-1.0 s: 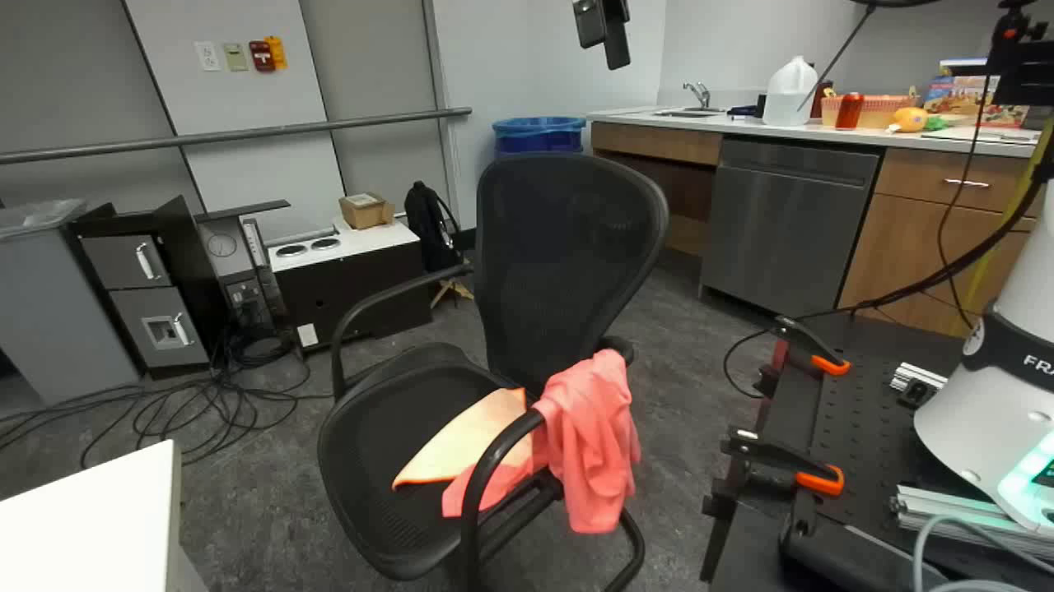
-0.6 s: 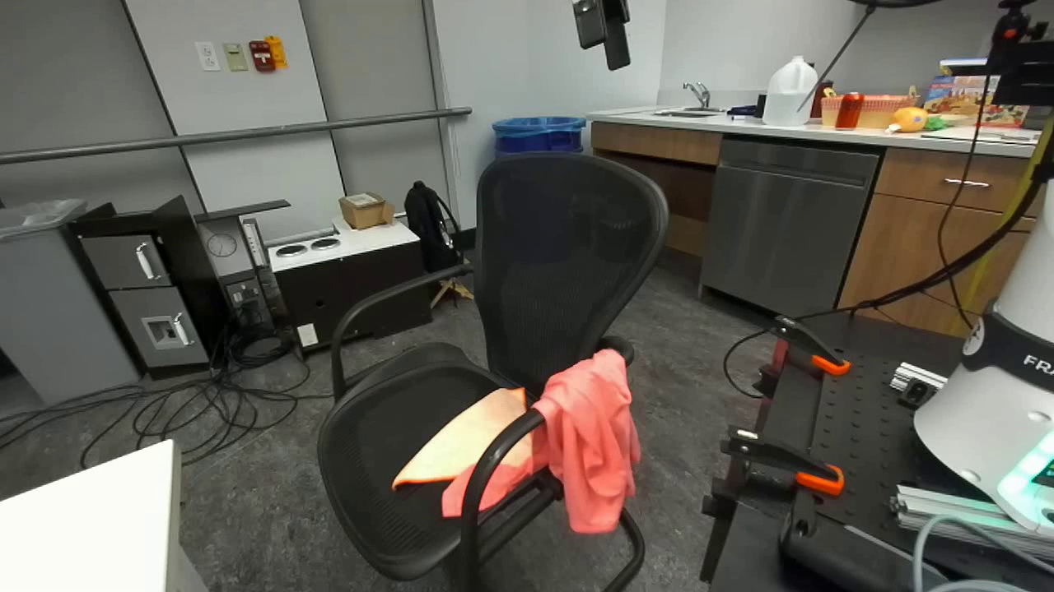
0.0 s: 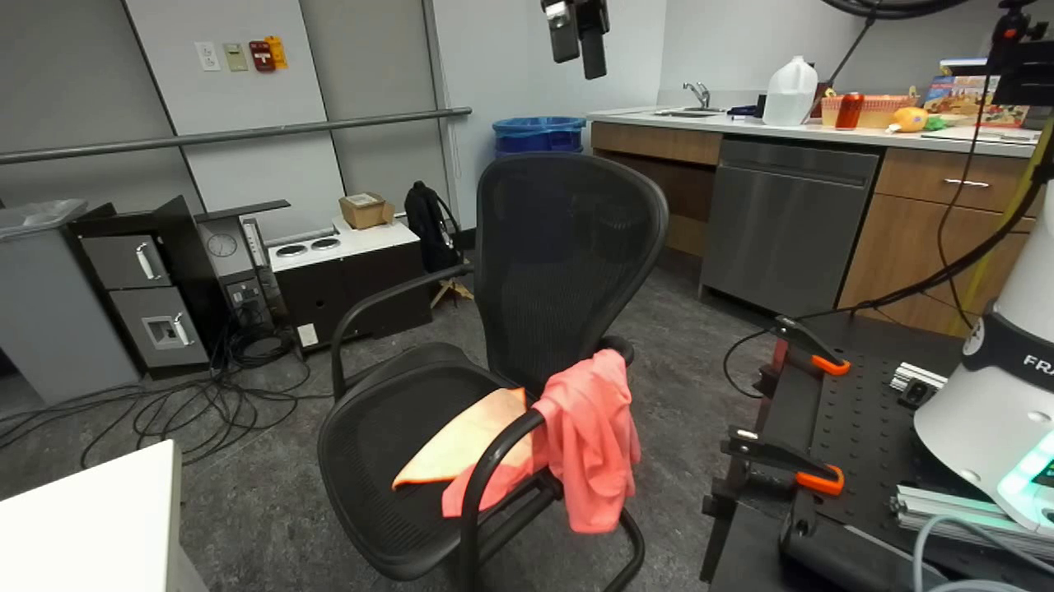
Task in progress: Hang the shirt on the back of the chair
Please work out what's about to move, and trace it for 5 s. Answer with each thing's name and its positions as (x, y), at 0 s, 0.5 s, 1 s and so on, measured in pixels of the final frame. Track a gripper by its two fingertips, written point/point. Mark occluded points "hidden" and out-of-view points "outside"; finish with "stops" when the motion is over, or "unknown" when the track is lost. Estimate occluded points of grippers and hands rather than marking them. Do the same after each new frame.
coral pink shirt: (565, 441) (565, 441) (565, 441) (565, 441) (565, 441) (565, 441) (565, 441) (565, 440) (562, 430) (552, 397) (537, 342)
gripper: (598, 75)/(571, 61) (527, 150)/(494, 156) (514, 231)/(482, 247) (534, 282)/(503, 300) (549, 311)/(520, 331) (566, 341)/(538, 363) (582, 361)/(554, 381) (572, 370)/(560, 379) (552, 348)/(552, 348) (517, 265)/(516, 265) (502, 152)/(501, 152)

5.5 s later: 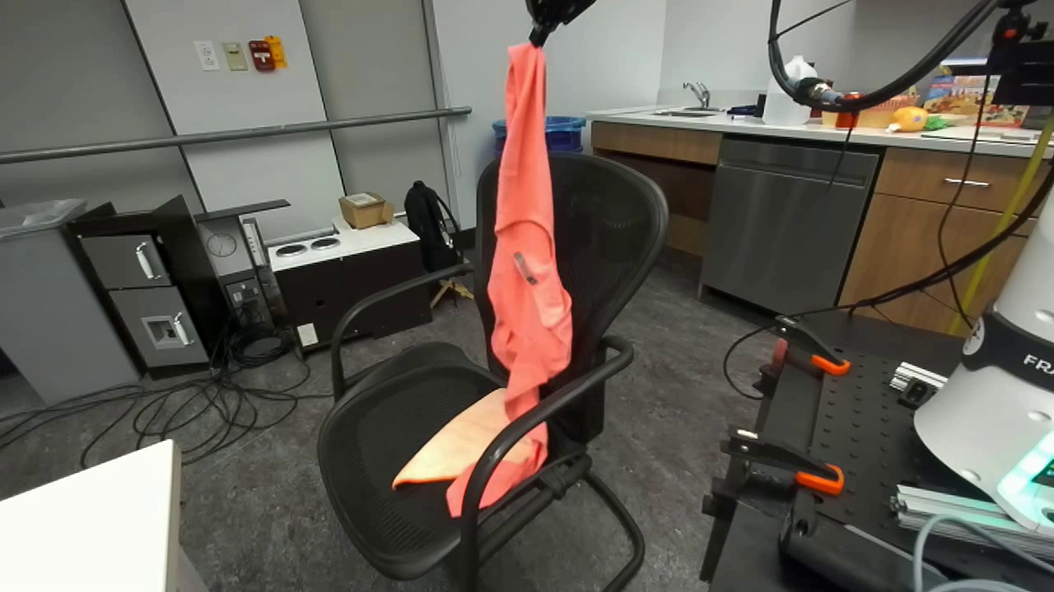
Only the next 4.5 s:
coral pink shirt: (524, 291) (554, 221) (588, 186) (582, 251) (584, 274) stops
gripper: (536, 42)/(535, 42) outside outside outside outside (610, 50)/(565, 44) (607, 63)/(565, 53) (652, 48)/(611, 38) stops

